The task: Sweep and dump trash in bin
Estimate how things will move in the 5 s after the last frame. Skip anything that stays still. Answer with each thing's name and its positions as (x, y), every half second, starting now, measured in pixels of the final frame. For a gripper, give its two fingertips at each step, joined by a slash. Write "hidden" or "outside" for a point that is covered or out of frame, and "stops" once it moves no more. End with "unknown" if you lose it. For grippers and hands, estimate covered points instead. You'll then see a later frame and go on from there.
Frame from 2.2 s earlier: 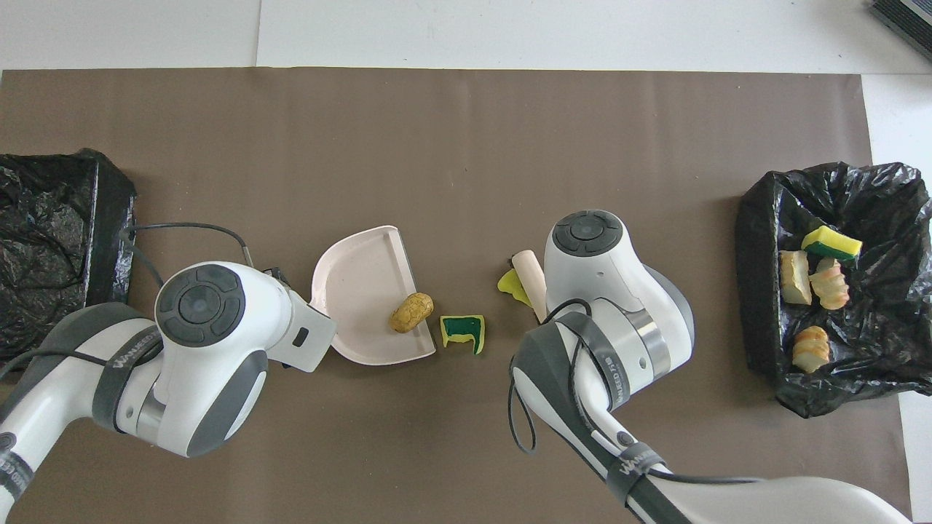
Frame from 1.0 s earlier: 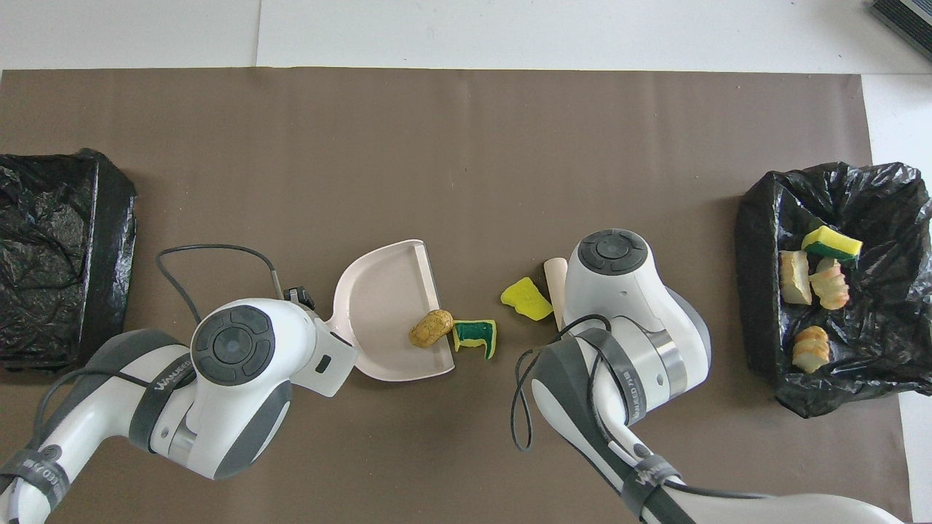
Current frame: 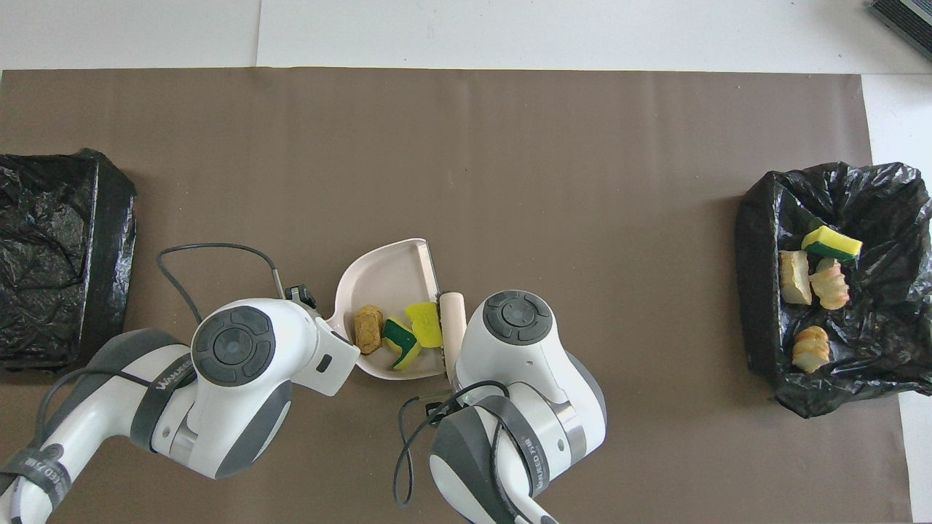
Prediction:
beige dustpan: (380, 313) (382, 305) (380, 299) (236, 275) (58, 260) (1, 255) hidden hidden hidden (0, 255) (18, 225)
beige hand brush: (459, 376) (503, 376) (532, 378) (504, 430) (497, 441) (495, 444) (498, 437) stops
brown bread piece: (367, 327) (368, 321) (365, 315) (216, 293) (48, 287) hidden hidden (17, 263) (27, 268) (63, 272) (68, 272)
green and yellow sponge piece: (399, 342) (403, 335) (403, 330) (260, 313) (100, 303) hidden hidden (31, 327) stops
yellow sponge piece: (424, 323) (431, 315) (432, 310) (291, 292) (121, 270) (3, 264) (0, 279) (6, 267) (8, 259) hidden hidden
robot's left gripper: (321, 338)/(317, 319) (322, 335)/(318, 317) (291, 305)/(288, 286) (158, 289)/(157, 268) outside outside outside outside outside outside (14, 248)/outside
robot's right gripper: (472, 426)/(457, 428) (551, 437)/(533, 439) (544, 445)/(526, 445) (501, 493)/(485, 491) (498, 497)/(482, 496) (502, 498)/(487, 498) (514, 487)/(483, 487) (576, 375)/(517, 375) (642, 299)/(576, 295) (814, 273)/(732, 261) outside/(856, 259)

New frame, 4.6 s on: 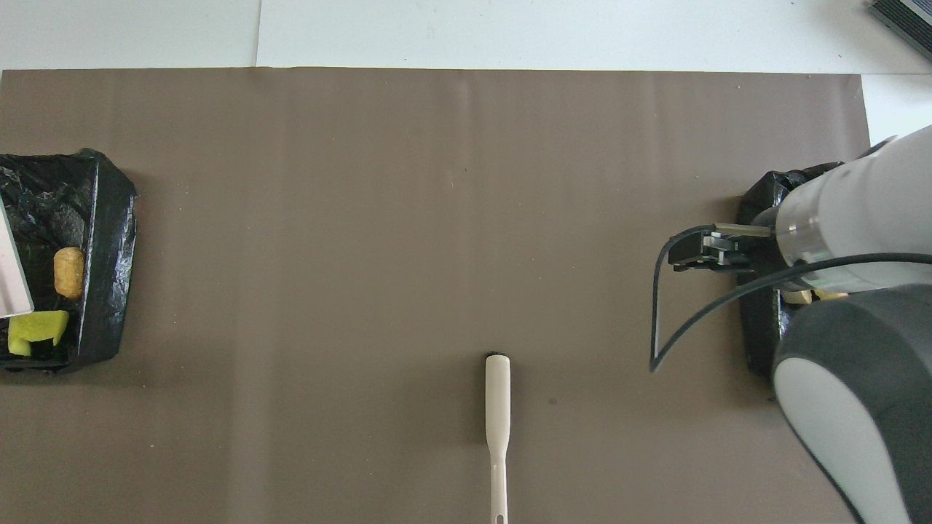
beige dustpan: (0, 255) (20, 221) (238, 193) (364, 193) (449, 211) (474, 215) (491, 217) stops
robot's left gripper: outside (38, 246)/(22, 229) (204, 246)/(184, 235) (376, 263)/(357, 259) (453, 262)/(433, 261) (499, 265)/(481, 265) (509, 258)/(471, 259) (461, 235)/(403, 233) (325, 225)/(258, 218) (131, 236)/(48, 218) (72, 226)/outside
robot's right gripper: (833, 274)/(750, 262) outside/(864, 261) outside/(871, 274) outside/(859, 278) stops

